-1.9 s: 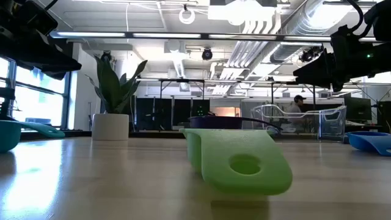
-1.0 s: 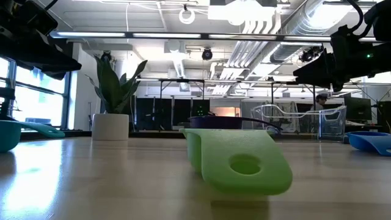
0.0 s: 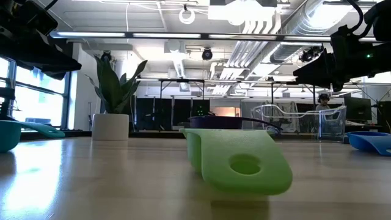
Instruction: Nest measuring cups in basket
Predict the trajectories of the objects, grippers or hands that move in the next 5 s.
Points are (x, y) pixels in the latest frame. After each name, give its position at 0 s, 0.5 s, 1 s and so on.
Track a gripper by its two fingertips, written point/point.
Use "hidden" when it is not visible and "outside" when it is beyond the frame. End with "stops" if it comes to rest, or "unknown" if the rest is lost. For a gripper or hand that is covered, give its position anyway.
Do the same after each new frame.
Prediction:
robot's left gripper: (79, 67)/(76, 65) (79, 67)/(76, 65) (79, 67)/(76, 65) (82, 57)/(79, 54) (89, 10)/(87, 5) outside outside outside outside outside outside

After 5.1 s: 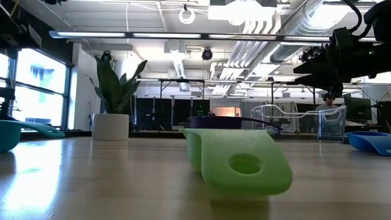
orange measuring cup: hidden hidden hidden (7, 125) (114, 58) (194, 54) (210, 57) (211, 79) (211, 95) (215, 109) (212, 111)
robot's left gripper: outside outside outside outside (134, 68)/(134, 68) (191, 57)/(191, 57) (207, 53)/(207, 53) (210, 81)/(210, 81) (211, 93)/(211, 93) (214, 103)/(214, 103) (211, 107)/(211, 107)

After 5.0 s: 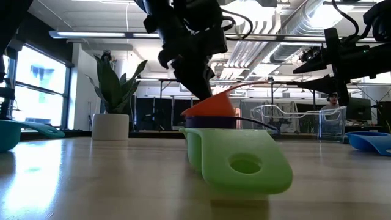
orange measuring cup: (212, 111) (211, 122) (211, 126) stops
robot's left gripper: (211, 107)/(211, 107) (207, 111)/(205, 111) (197, 88)/(196, 88) (162, 60)/(161, 59) (144, 48)/(144, 47) (144, 47)/(143, 46) (141, 63)/(141, 62) (153, 60)/(154, 58) stops
robot's right gripper: (293, 74)/(297, 86) (293, 74)/(297, 86) (292, 63)/(295, 76) (293, 29)/(294, 43) (266, 20)/(272, 30) (233, 37)/(240, 43) (214, 62)/(220, 67) (208, 93)/(214, 96) (210, 111)/(217, 113) (210, 118)/(216, 119) (212, 119)/(217, 120)

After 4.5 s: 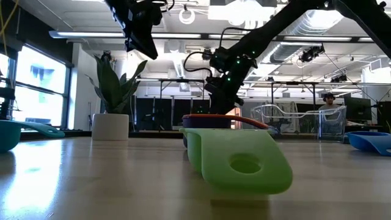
red measuring cup: hidden hidden hidden hidden (213, 114) (212, 84) (227, 67) (238, 60) (226, 74) (214, 89) (212, 108)
robot's left gripper: (156, 59)/(156, 57) (156, 59)/(156, 57) (156, 59)/(156, 57) (156, 59)/(156, 57) (155, 56)/(155, 54) (152, 45)/(153, 43) (152, 44)/(152, 43) (152, 44)/(153, 43) (154, 39)/(154, 38) stops
robot's right gripper: (210, 118)/(216, 119) (212, 119)/(217, 120) (213, 128)/(218, 129) (216, 129)/(216, 129) (215, 110)/(215, 110) (213, 84)/(213, 84) (230, 70)/(230, 70) (240, 65)/(240, 65) (230, 68)/(230, 68) (220, 90)/(220, 90) (218, 105)/(218, 105)

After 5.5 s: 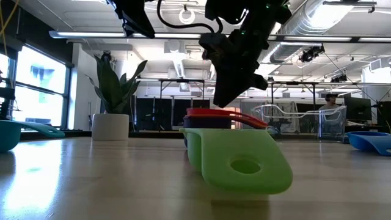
robot's left gripper: (154, 38)/(154, 36) (143, 35)/(143, 33) (97, 31)/(95, 28) (42, 43)/(37, 39) (23, 59)/(17, 56) (30, 77)/(17, 73) (34, 80)/(23, 77) (27, 98)/(15, 96) (19, 102)/(7, 100) (25, 103)/(12, 101) (24, 122)/(11, 121)
robot's right gripper: (216, 105)/(220, 107) (208, 89)/(214, 94) (202, 82)/(208, 88) (203, 82)/(208, 88) (205, 83)/(210, 89) (206, 84)/(210, 90) stops

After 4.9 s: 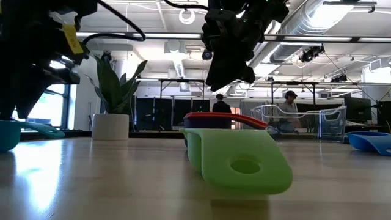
purple measuring cup: (211, 130) (211, 130) (211, 130) (211, 130) (211, 130) (211, 130) (211, 130) (207, 131) (202, 132) (200, 132) (196, 132)
orange measuring cup: (211, 126) (211, 126) (211, 126) (211, 126) (211, 126) (211, 126) (211, 126) (207, 127) (203, 127) (200, 128) (197, 128)
red measuring cup: (211, 124) (211, 124) (211, 124) (211, 124) (211, 124) (211, 124) (211, 124) (208, 124) (204, 125) (201, 125) (197, 125)
teal measuring cup: (7, 134) (8, 134) (13, 133) (94, 96) (176, 52) (203, 68) (206, 87) (204, 98) (202, 104) (199, 107) (197, 112)
robot's left gripper: (20, 119)/(7, 117) (22, 128)/(9, 128) (14, 135)/(13, 135) (103, 102)/(103, 102) (186, 49)/(186, 49) (213, 65)/(213, 65) (212, 89)/(212, 89) (212, 100)/(212, 100) (209, 104)/(208, 104) (204, 107)/(204, 107) (206, 106)/(203, 107)
robot's right gripper: (208, 85)/(212, 90) (208, 85)/(212, 90) (209, 84)/(212, 90) (212, 56)/(216, 61) (221, 55)/(225, 60) (225, 61)/(230, 65) (232, 67)/(237, 70) stops

